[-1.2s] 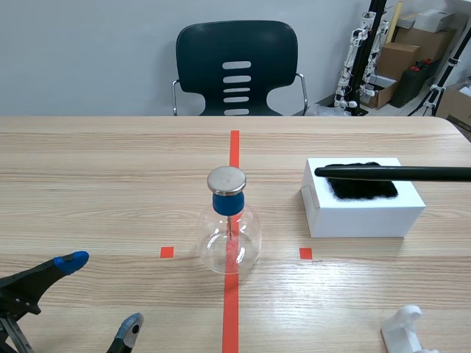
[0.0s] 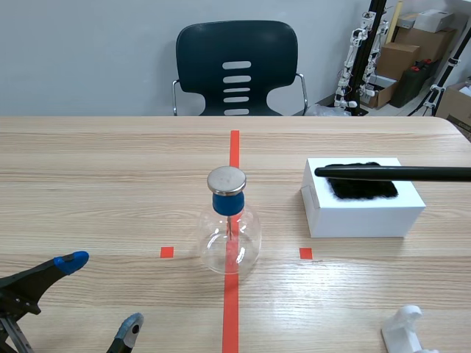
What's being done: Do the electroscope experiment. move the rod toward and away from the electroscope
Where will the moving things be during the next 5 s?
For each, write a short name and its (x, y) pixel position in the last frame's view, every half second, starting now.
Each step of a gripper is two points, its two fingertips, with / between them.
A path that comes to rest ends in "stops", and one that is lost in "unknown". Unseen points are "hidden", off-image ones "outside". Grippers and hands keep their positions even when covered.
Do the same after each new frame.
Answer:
black rod: (401, 174) (401, 174) (410, 139) (403, 74) (401, 64) (404, 68) (364, 95) (313, 127) (343, 107) (373, 87) (400, 76)
robot's right gripper: outside outside outside outside outside outside (468, 56)/outside (399, 102)/(399, 93) (399, 104)/(400, 94) outside outside

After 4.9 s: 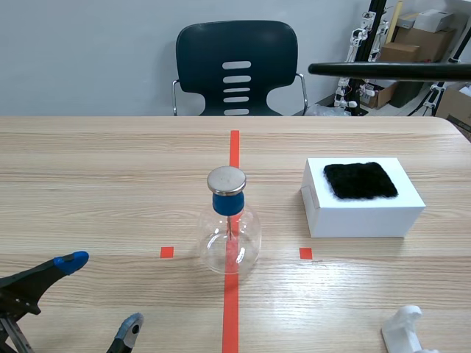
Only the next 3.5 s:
black rod: (397, 71) (411, 100) (425, 129) (439, 158) stops

